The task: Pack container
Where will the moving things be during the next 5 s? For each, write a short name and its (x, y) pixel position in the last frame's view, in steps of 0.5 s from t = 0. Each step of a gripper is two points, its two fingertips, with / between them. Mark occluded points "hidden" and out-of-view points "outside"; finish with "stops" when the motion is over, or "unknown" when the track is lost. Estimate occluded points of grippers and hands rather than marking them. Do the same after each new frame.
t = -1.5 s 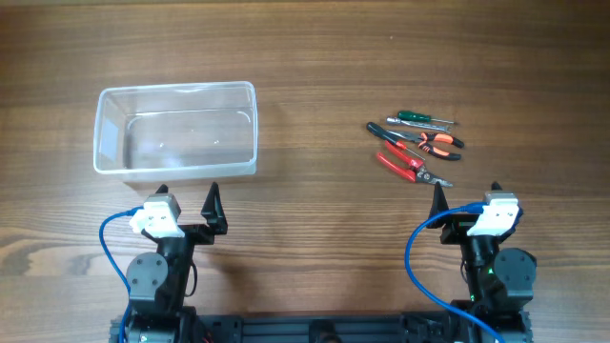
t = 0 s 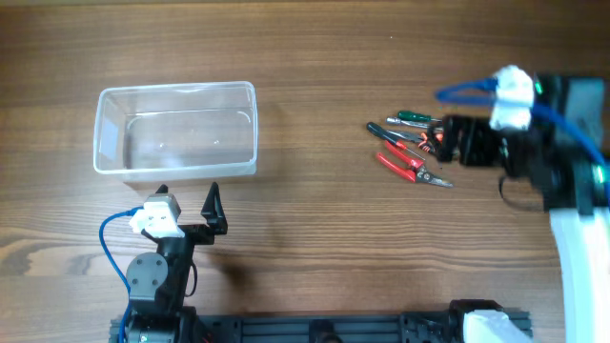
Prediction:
red-handled snips: (413, 169) (413, 169) (413, 169) (412, 171) (407, 174) (403, 148) hidden hidden (204, 130) (197, 129) (197, 129)
robot's right gripper: (428, 127)/(478, 128) (378, 132)/(415, 126) (374, 160)/(403, 148) (376, 165)/(395, 157) (387, 164)/(389, 164) (350, 93)/(352, 91) (212, 87)/(213, 83) (177, 122)/(177, 118) (194, 129)/(195, 125) (198, 120)/(210, 95) (381, 73)/(412, 59)

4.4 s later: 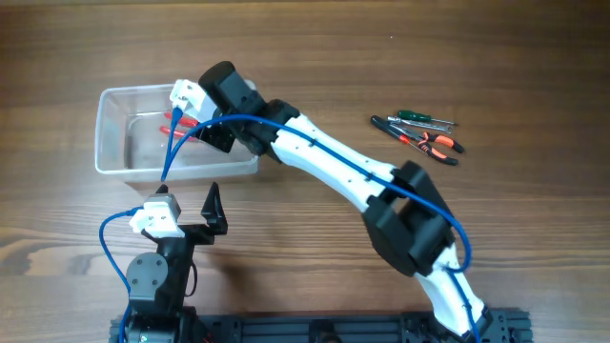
black and red screwdriver: (397, 135) hidden (397, 135) (395, 139) (390, 147) (371, 114) hidden hidden (213, 149) stops
robot's right gripper: (192, 132)/(201, 109) (361, 59)/(396, 38) (372, 124)/(392, 118) (372, 138)/(390, 131) (381, 139)/(384, 137) (369, 110)/(373, 108) (210, 104)/(211, 98) (200, 154)/(200, 149) (214, 138)/(223, 112) (399, 42)/(442, 27) (416, 149)/(441, 144)

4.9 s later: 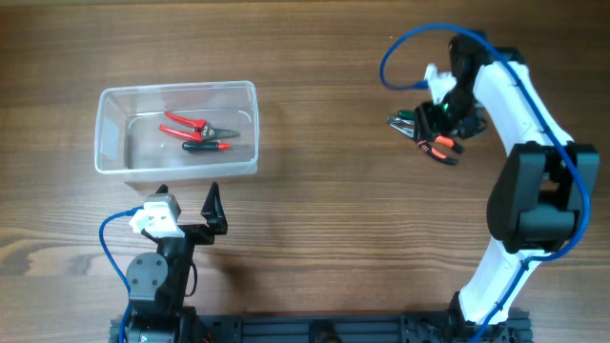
black and red screwdriver: (213, 147) (213, 147) (213, 147) (213, 147) (213, 147) (213, 145) (189, 148) (179, 149) stops
orange and black pliers: (428, 143) (429, 143) (430, 143) (426, 122) (256, 75) (227, 139) (209, 142) (202, 143) stops
green screwdriver: (425, 118) (438, 95) (450, 71) (465, 53) (465, 53) (465, 53) (465, 53) hidden hidden hidden (465, 53)
silver socket wrench: (418, 125) (428, 99) (438, 73) (448, 53) (448, 53) (448, 53) (448, 53) hidden hidden (448, 53) (448, 53)
robot's right gripper: (417, 139)/(443, 135) (416, 159)/(440, 152) (427, 153)/(429, 153) (418, 125)/(420, 124) (253, 89)/(254, 85) (224, 146)/(225, 143) (231, 149)/(244, 119) (342, 84)/(375, 63) (406, 60)/(441, 56) (440, 54)/(461, 68) (463, 27)/(467, 49)

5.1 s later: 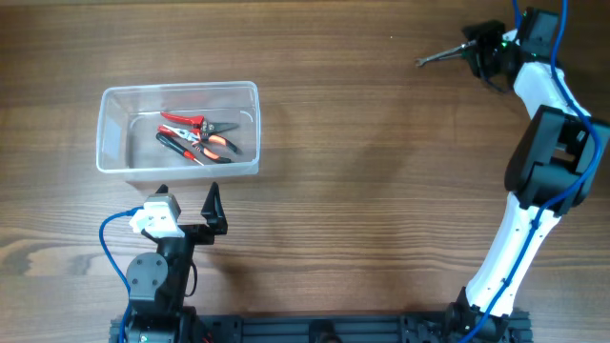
robot's right gripper: (466, 31)/(469, 52) (477, 37)/(476, 57) (478, 45)/(478, 63) (473, 52)/(473, 69) (479, 29)/(479, 45) (466, 23)/(471, 29) (461, 52)/(482, 49) (468, 30)/(493, 30) (465, 22)/(489, 25) (470, 26)/(495, 29) (462, 43)/(486, 46)

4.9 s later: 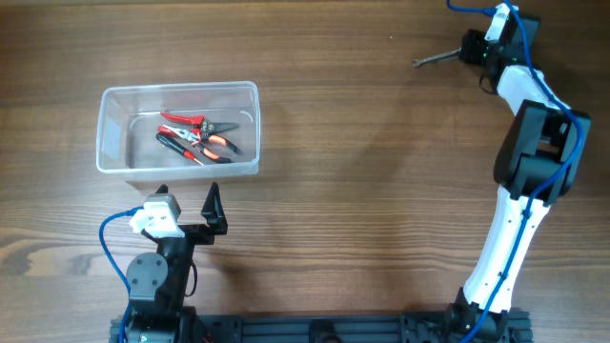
green screwdriver: (459, 55) (428, 72) (426, 73) (423, 77) (419, 84) (415, 92) (407, 104) (398, 115) (398, 115) (398, 115) (394, 101)
silver socket wrench: (443, 56) (440, 61) (443, 60) (442, 64) (437, 77) (433, 90) (427, 102) (422, 108) (422, 108) hidden hidden
robot's right gripper: (464, 40)/(487, 44) (428, 65)/(454, 68) (429, 41)/(465, 44) outside (434, 40)/(467, 42) (434, 68)/(462, 73) (408, 89)/(438, 92) (409, 74)/(443, 68) (398, 108)/(423, 98) (393, 136)/(414, 127) (405, 125)/(409, 123)

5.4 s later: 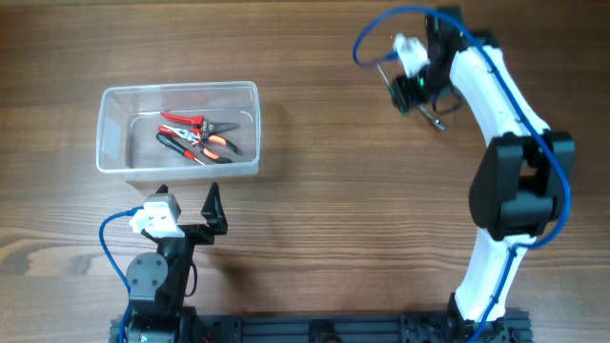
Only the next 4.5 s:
red-handled snips: (197, 126) (197, 126) (197, 126) (197, 126) (197, 126) (197, 126) (213, 129) (236, 123) (260, 116) (265, 115)
black and red screwdriver: (179, 149) (179, 149) (179, 149) (177, 156) (173, 166) (173, 166) (192, 170) (215, 160) (239, 150) (244, 148)
orange and black pliers: (202, 143) (202, 143) (202, 143) (202, 145) (202, 146) (202, 146) (218, 149) (241, 143) (264, 136) (269, 135)
green screwdriver: (391, 88) hidden (212, 131) (230, 136) (241, 134) (241, 134) (257, 136) (280, 133) (303, 129) (308, 129)
clear plastic container: (179, 131) (179, 131) (179, 131) (179, 131) (179, 131) (179, 131) (197, 134) (222, 127) (248, 120) (253, 119)
robot's right gripper: (395, 97)/(398, 96) (264, 111)/(265, 107) (226, 133)/(226, 128) (229, 130)/(242, 96) (253, 109)/(273, 102) (254, 118)/(271, 116) (276, 137)/(282, 137) (326, 138)/(329, 139) (316, 69)/(354, 70) (439, 75)/(475, 65)

